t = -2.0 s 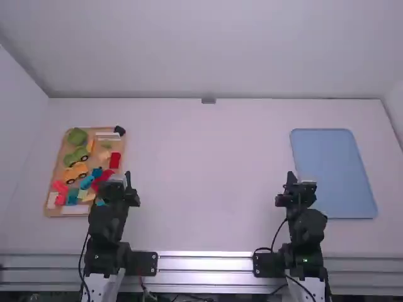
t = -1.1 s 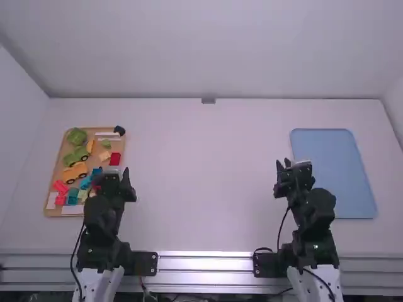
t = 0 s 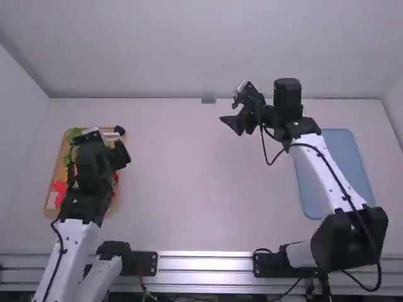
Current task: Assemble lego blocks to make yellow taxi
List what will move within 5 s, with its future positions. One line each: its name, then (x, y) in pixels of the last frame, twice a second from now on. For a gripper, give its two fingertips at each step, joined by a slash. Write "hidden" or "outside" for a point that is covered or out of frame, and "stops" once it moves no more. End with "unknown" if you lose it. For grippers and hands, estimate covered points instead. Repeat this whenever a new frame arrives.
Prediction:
robot's left gripper: (93, 150)/(118, 141) (70, 149)/(100, 134) (38, 163)/(66, 141) (13, 186)/(35, 157) (44, 150)/(67, 130) (54, 131)/(81, 122) (56, 141)/(79, 149) (58, 164)/(72, 180) (56, 165)/(69, 181) (63, 169)/(76, 184) (69, 170)/(78, 181)
robot's right gripper: (220, 118)/(232, 99) (193, 126)/(199, 101) (196, 126)/(202, 101) (197, 125)/(202, 99) (196, 124)/(201, 98) (195, 131)/(198, 105) (204, 124)/(201, 96) (187, 128)/(185, 99) (179, 126)/(180, 98) stops

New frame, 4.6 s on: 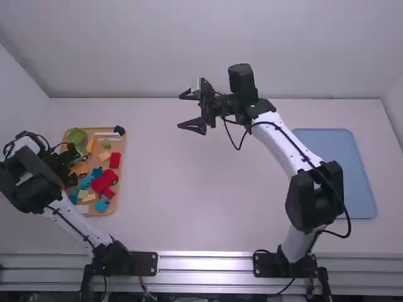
yellow wheeled car base: (76, 172) (76, 171) (76, 171) (99, 162) (121, 153) (144, 144) (166, 157) (188, 170) (210, 183) stops
robot's left gripper: (64, 170)/(76, 185) (70, 170)/(78, 180) (67, 174)/(74, 184) (70, 172)/(77, 180) (88, 148)/(96, 157) (137, 142)/(140, 154) (188, 160)/(186, 173) (207, 171)/(206, 184) (204, 169)/(203, 190) (187, 146)/(191, 167) (107, 110)/(130, 120)
robot's right gripper: (179, 125)/(180, 98) (179, 125)/(180, 98) (179, 126)/(180, 98) (179, 126)/(179, 98) (179, 125)/(180, 98) (200, 120)/(199, 93) (225, 116)/(226, 95) (233, 126)/(235, 98) (231, 127)/(233, 99) (225, 130)/(226, 102) (201, 140)/(198, 109)

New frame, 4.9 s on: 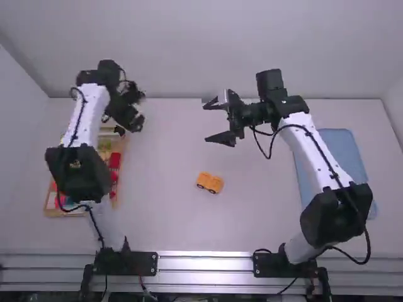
red wheeled car base: (105, 181) (105, 181) (105, 181) (105, 181) (105, 181) (105, 181) (105, 181) (105, 181) (103, 186) (104, 191) (100, 194)
blue cab block: hidden hidden hidden (103, 204) (103, 204) (103, 204) (103, 204) (103, 205) (102, 206) (101, 207) (95, 208)
robot's left gripper: (122, 116)/(141, 130) (85, 114)/(111, 110) (71, 147)/(96, 133) (65, 168)/(85, 147) (71, 182)/(89, 160) (77, 204)/(86, 185) (84, 203)/(90, 188) (91, 204)/(95, 193) (93, 204)/(96, 195) (95, 202)/(97, 197) (79, 165)/(82, 160)
robot's right gripper: (206, 139)/(203, 109) (197, 137)/(195, 107) (195, 134)/(195, 105) (196, 133)/(196, 104) (196, 134)/(196, 104) (196, 134)/(196, 105) (197, 133)/(198, 104) (197, 133)/(199, 104) (197, 133)/(198, 103) (197, 133)/(198, 103) (193, 113)/(201, 87)

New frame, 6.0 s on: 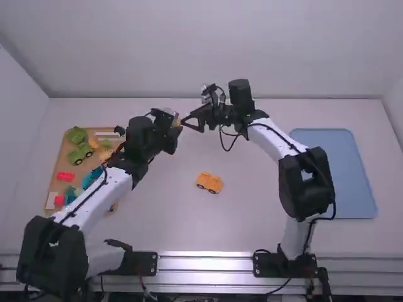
light yellow brick: (178, 123) (180, 123) (182, 124) (192, 126) (213, 130) (235, 161) (244, 179) (244, 183) stops
robot's left gripper: (176, 125)/(180, 127) (184, 128)/(189, 130) (182, 128)/(186, 130) (172, 124)/(194, 131) (166, 131)/(190, 135) (162, 122)/(188, 128) (158, 121)/(184, 127) stops
robot's right gripper: (182, 122)/(190, 113) (178, 124)/(183, 119) (177, 125)/(180, 122) (179, 122)/(182, 119) (209, 124)/(215, 122) (229, 160)/(237, 157) (239, 175)/(246, 176) (245, 181)/(250, 186) (245, 184)/(245, 190) (247, 175)/(246, 199) (250, 142)/(255, 169)

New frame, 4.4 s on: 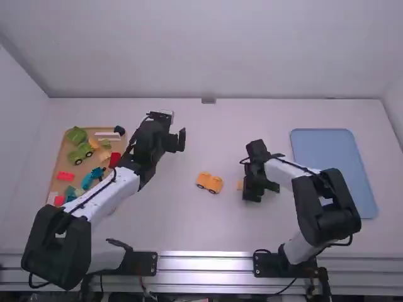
robot's left gripper: (158, 124)/(183, 129) (158, 124)/(183, 129) (159, 128)/(184, 135) (192, 145)/(201, 170) (207, 157)/(205, 184) (202, 155)/(201, 179) (205, 156)/(203, 181) (206, 157)/(204, 182) (206, 157)/(204, 181) (207, 158)/(205, 182) (204, 164)/(203, 187)
robot's right gripper: (247, 175)/(246, 198) (249, 157)/(252, 183) (252, 123)/(271, 144) (226, 159)/(239, 136) (227, 175)/(227, 147) (237, 182)/(239, 159) (241, 193)/(243, 174) (239, 191)/(241, 180) (242, 193)/(245, 180) (242, 191)/(243, 184) (241, 192)/(241, 185)

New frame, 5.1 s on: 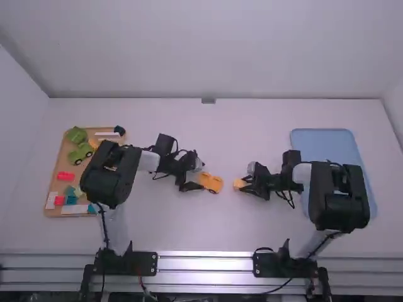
light yellow brick: (240, 183) (234, 181) (233, 181) (230, 180) (226, 179) (223, 179) (226, 174) stops
robot's left gripper: (205, 165)/(204, 187) (208, 169)/(204, 192) (208, 172)/(205, 189) (208, 172)/(208, 185) (204, 178)/(206, 191) (207, 173)/(210, 185) (205, 167)/(209, 186) (211, 171)/(211, 193) (209, 169)/(209, 192) (211, 168)/(214, 187) (211, 173)/(213, 186)
robot's right gripper: (240, 188)/(241, 182) (234, 186)/(234, 179) (233, 185)/(234, 178) (233, 184)/(233, 177) (224, 183)/(225, 176) (224, 183)/(225, 177) (226, 179)/(226, 172) stops

